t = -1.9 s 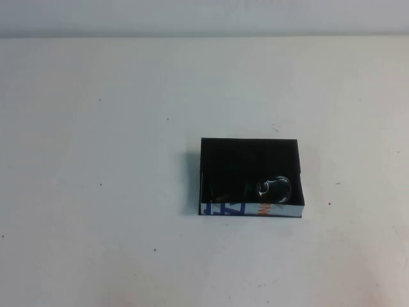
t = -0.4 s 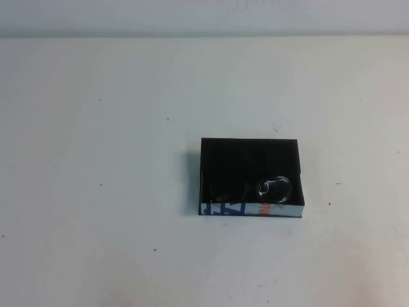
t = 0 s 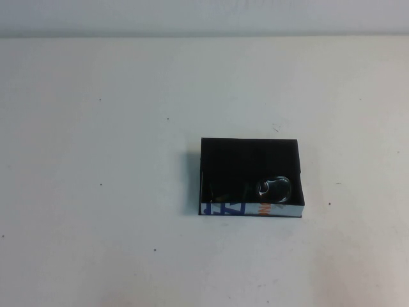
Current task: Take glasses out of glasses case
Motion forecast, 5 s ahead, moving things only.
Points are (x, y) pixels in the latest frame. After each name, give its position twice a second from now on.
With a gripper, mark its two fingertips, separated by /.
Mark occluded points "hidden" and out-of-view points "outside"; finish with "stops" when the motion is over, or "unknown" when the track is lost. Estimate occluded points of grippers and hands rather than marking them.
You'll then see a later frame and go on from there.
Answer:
black-framed glasses: (251, 191) (251, 191) (251, 191) (251, 191) (252, 195) (252, 198) (252, 196) (252, 193) (253, 190) (253, 188) (254, 179)
black glasses case with printed side: (251, 177) (251, 177) (251, 177) (251, 177) (252, 182) (253, 185) (254, 184) (254, 182) (254, 180) stops
robot's right gripper: outside outside outside (352, 142)/(352, 142) (302, 180)/(302, 180) (257, 189)/(257, 189) (242, 185)/(244, 174) (243, 202)/(246, 183) (254, 196)/(257, 179) (249, 194)/(252, 185) (250, 190)/(251, 188)

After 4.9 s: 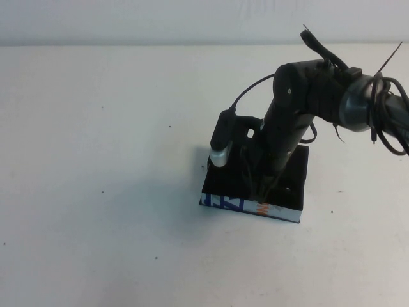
black-framed glasses: (253, 184) (257, 159) (303, 132) (385, 188) (381, 211) (374, 221) (369, 220) stops
black glasses case with printed side: (255, 178) (254, 177) (254, 174) (253, 170) stops
robot's right gripper: (249, 192)/(250, 190) (250, 158)/(251, 156) (301, 126)/(303, 126) (393, 186)/(396, 187) (387, 212)/(389, 213) (383, 217)/(387, 219) (379, 209)/(391, 212) outside outside outside outside

